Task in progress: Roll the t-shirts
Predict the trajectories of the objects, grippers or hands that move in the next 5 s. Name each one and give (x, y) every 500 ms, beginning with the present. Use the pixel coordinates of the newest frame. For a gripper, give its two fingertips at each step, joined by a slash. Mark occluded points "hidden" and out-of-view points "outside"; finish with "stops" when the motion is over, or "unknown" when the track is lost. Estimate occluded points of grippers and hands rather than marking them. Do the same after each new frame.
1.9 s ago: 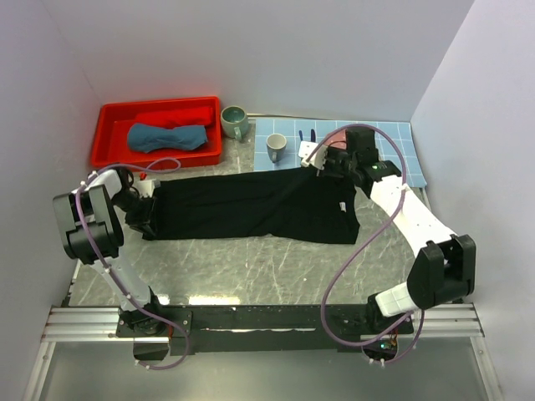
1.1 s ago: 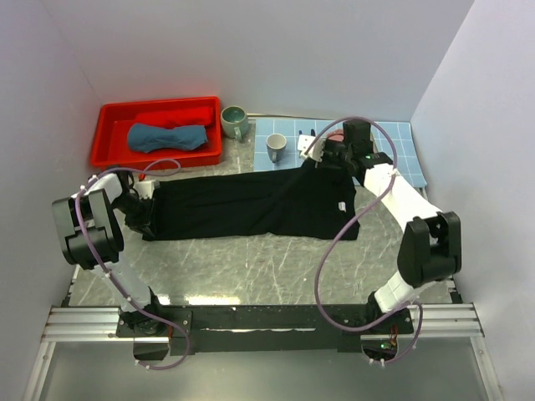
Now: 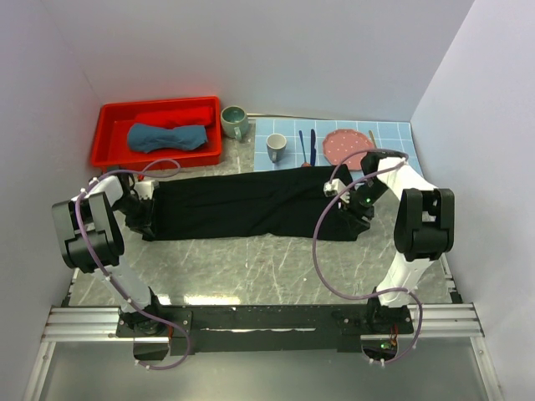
black t-shirt: (258, 205) (258, 205) (258, 206) (260, 214) stops
robot's left gripper: (152, 235)/(155, 235) (152, 235)/(156, 235) (152, 235)/(156, 235) (149, 240)/(151, 240) (145, 218)/(153, 219) (167, 209)/(172, 209) (168, 220)/(173, 220) (167, 226)/(172, 226) (166, 226)/(172, 226) (166, 226)/(171, 226) (164, 222)/(170, 222)
robot's right gripper: (352, 236)/(353, 224) (353, 238)/(353, 227) (350, 243)/(349, 233) (357, 245)/(357, 243) (369, 206)/(370, 194) (301, 180)/(302, 170) (290, 189)/(291, 180) (293, 198)/(294, 194) (291, 190)/(291, 189) (279, 184)/(279, 182) (276, 169)/(279, 164)

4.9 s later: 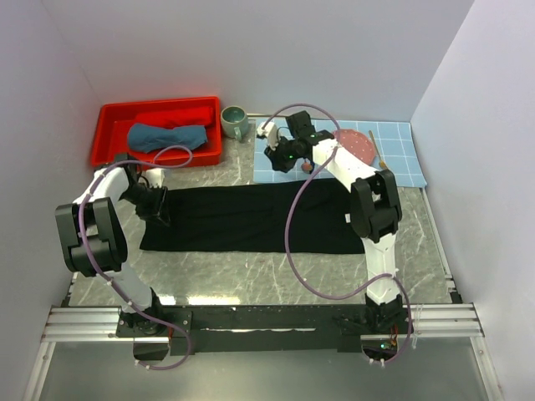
robot's left gripper: (165, 223)/(170, 223) (164, 221)/(170, 222) (164, 223)/(170, 223) (164, 223)/(170, 223) (164, 224)/(170, 224) (164, 224)/(170, 224) (164, 223)/(170, 223) (162, 223)/(168, 223) (152, 222)/(160, 231) (164, 241)/(169, 251) (166, 248)/(166, 248)
robot's right gripper: (274, 169)/(277, 164) (324, 183)/(330, 177) (322, 187)/(327, 181) (321, 186)/(327, 180) (318, 192)/(322, 188) (319, 189)/(319, 188) (315, 179)/(316, 179) (316, 174)/(322, 168) (315, 169)/(326, 162) (317, 185)/(329, 180) (336, 192)/(350, 189)

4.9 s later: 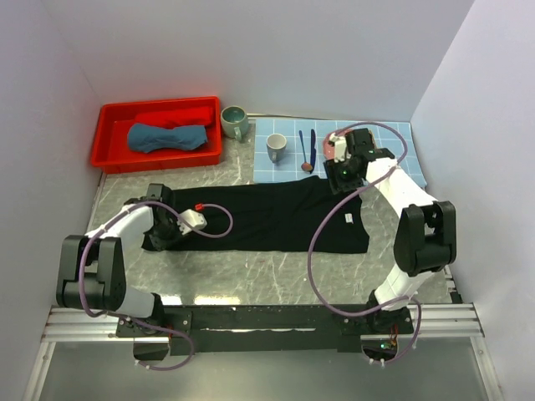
black t-shirt: (261, 216) (260, 223) (260, 229) (260, 229) (267, 230) (275, 230) (273, 240) (272, 250) (271, 258) stops
robot's left gripper: (167, 247)/(167, 247) (161, 248)/(161, 248) (147, 258)/(147, 258) (154, 244)/(154, 244) (194, 249)/(194, 249) (232, 271)/(232, 271) (246, 303)/(246, 303) (290, 300)/(284, 314) (258, 158)/(273, 177) (235, 179)/(253, 181) (244, 169)/(258, 169)
robot's right gripper: (330, 193)/(344, 190) (340, 192)/(354, 188) (333, 186)/(344, 181) (327, 183)/(327, 183) (308, 160)/(308, 160) (297, 162)/(297, 162) (273, 161)/(273, 161) (257, 151)/(265, 141) (314, 141)/(330, 137) (308, 191)/(322, 192) (308, 192)/(323, 194)

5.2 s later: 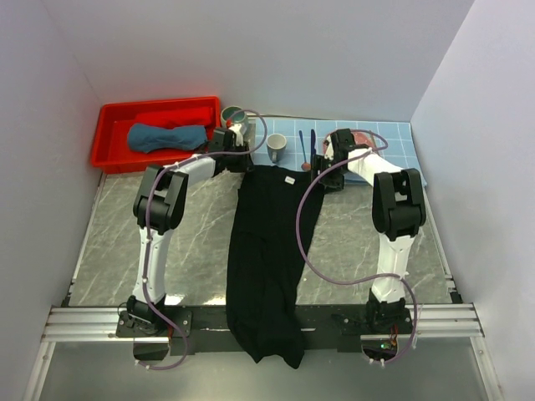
black t-shirt: (271, 258) (270, 260) (262, 260) (253, 257) (252, 257) (252, 257) (252, 257) (252, 257) (252, 257) (251, 255) (249, 253)
robot's left gripper: (249, 168)/(255, 168) (247, 172)/(247, 172) (226, 163)/(226, 163) (210, 157)/(210, 157) (197, 153)/(213, 154) (191, 177)/(210, 176) (198, 173)/(216, 170) (202, 172)/(214, 170) (212, 171)/(212, 171) (205, 166)/(205, 166) (196, 160)/(196, 160)
robot's right gripper: (309, 189)/(325, 192) (312, 183)/(312, 183) (287, 177)/(287, 177) (272, 170)/(272, 170) (270, 170)/(282, 167) (288, 185)/(301, 185) (273, 164)/(287, 163) (267, 172)/(279, 172) (273, 171)/(273, 171) (268, 168)/(268, 168) (259, 158)/(259, 158)

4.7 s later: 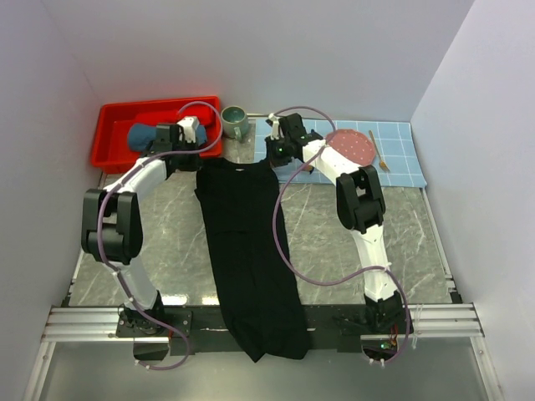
black t-shirt: (250, 255) (247, 251) (245, 247) (236, 223) (232, 216) stops
robot's left gripper: (202, 164)/(202, 164) (193, 159)/(193, 159) (190, 152)/(190, 152) (171, 137)/(171, 137) (156, 130)/(176, 130) (179, 146)/(200, 162) (227, 257)/(217, 284) (229, 285)/(215, 304) (231, 296)/(217, 310) (237, 308)/(225, 318) (237, 309)/(228, 317)
robot's right gripper: (265, 167)/(265, 167) (258, 158)/(258, 158) (258, 152)/(258, 152) (253, 128)/(253, 128) (249, 130)/(263, 128) (272, 148)/(285, 135) (310, 263)/(302, 245) (304, 282)/(293, 270) (301, 286)/(289, 275) (301, 296)/(289, 286) (296, 296)/(287, 288)

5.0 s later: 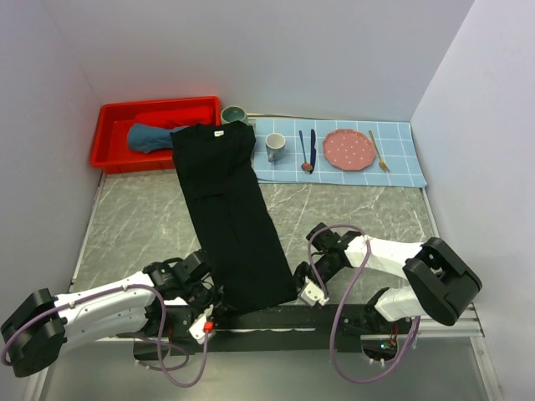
black t-shirt: (232, 216) (232, 216) (232, 215) (232, 213) (231, 209) (230, 205) (231, 209) (229, 209) (228, 205) stops
robot's left gripper: (236, 309)/(228, 317) (236, 314)/(232, 318) (246, 308)/(246, 308) (243, 304)/(243, 304) (244, 285)/(244, 285) (251, 276)/(251, 276) (243, 289)/(243, 289) (229, 276)/(229, 276) (218, 262)/(218, 262) (216, 261)/(216, 261) (204, 263)/(212, 257)
robot's right gripper: (296, 296)/(287, 289) (294, 294)/(294, 294) (292, 286)/(292, 286) (292, 281)/(292, 281) (289, 265)/(289, 265) (290, 259)/(290, 259) (295, 268)/(295, 268) (288, 265)/(288, 265) (278, 248)/(278, 248) (273, 241)/(273, 241) (273, 243)/(274, 240)

